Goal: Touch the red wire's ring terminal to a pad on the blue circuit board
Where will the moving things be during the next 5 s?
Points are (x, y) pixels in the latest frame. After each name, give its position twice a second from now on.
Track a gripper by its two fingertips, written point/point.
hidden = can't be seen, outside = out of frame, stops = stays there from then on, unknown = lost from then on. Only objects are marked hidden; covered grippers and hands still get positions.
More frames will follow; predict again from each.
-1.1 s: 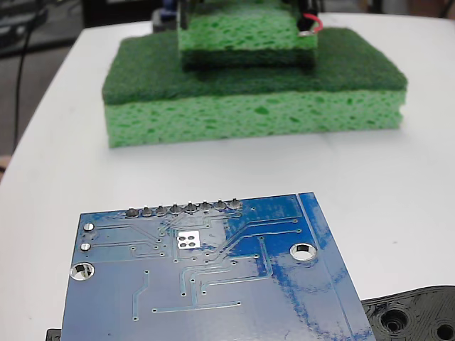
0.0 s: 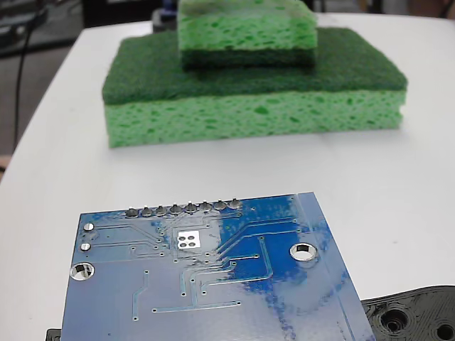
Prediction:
red wire with ring terminal: hidden hidden (230, 85) (226, 120) (220, 163) (213, 191) (205, 196) (206, 199) hidden hidden (302, 13)
black robot gripper: outside outside (31, 76)/(225, 47) (27, 106)/(219, 75) (21, 144)/(211, 111) (16, 169)/(204, 135) (12, 176)/(197, 141) (13, 178)/(197, 143) outside outside (175, 18)/(295, 16)

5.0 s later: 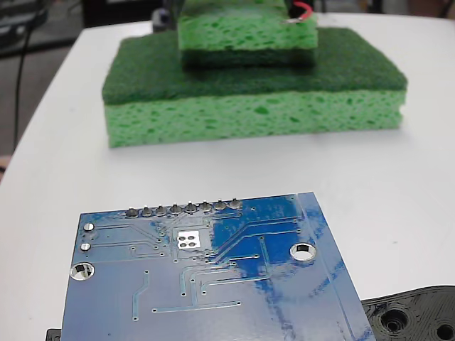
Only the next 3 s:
red wire with ring terminal: (302, 13) (314, 26) (304, 26) stops
black robot gripper: (175, 18)/(295, 16) (186, 30)/(306, 29) (178, 28)/(299, 29) stops

